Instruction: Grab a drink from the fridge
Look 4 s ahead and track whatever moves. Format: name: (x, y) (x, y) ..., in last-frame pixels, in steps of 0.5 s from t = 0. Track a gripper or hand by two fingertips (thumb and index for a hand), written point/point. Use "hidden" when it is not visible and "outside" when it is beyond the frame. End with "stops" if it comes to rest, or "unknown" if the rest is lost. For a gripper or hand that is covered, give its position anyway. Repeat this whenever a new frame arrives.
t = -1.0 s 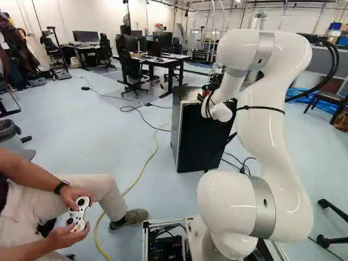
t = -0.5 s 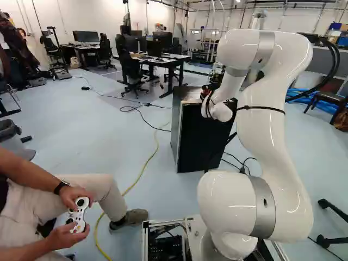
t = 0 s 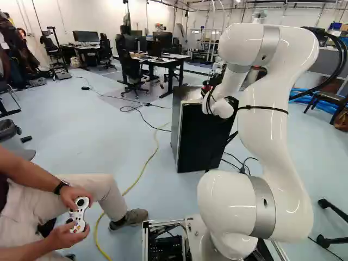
red soda can: (207, 91) (207, 89) (207, 87) (204, 88) (201, 89) (197, 91) (196, 98) (194, 106) (193, 114)
hand on the left: (76, 222)/(88, 225) (74, 227)/(84, 227) (73, 231)/(81, 229) (69, 231)/(77, 229) (65, 230)/(73, 229) (61, 229)/(69, 229) (61, 230)/(69, 230) (60, 231)/(69, 231) (59, 233)/(69, 232)
hand on the right: (77, 209)/(90, 206) (76, 211)/(88, 208) (76, 213)/(85, 211) (74, 214)/(82, 212) (71, 214)/(79, 212) (69, 214)/(76, 212) (68, 215)/(76, 212) stops
robot's right gripper: (203, 87)/(209, 87) (203, 83)/(210, 82) (203, 83)/(209, 82) (200, 83)/(207, 83) (196, 85)/(203, 85) (191, 92)/(199, 91) (188, 101)/(196, 101) (187, 109)/(195, 109) (186, 114)/(195, 113)

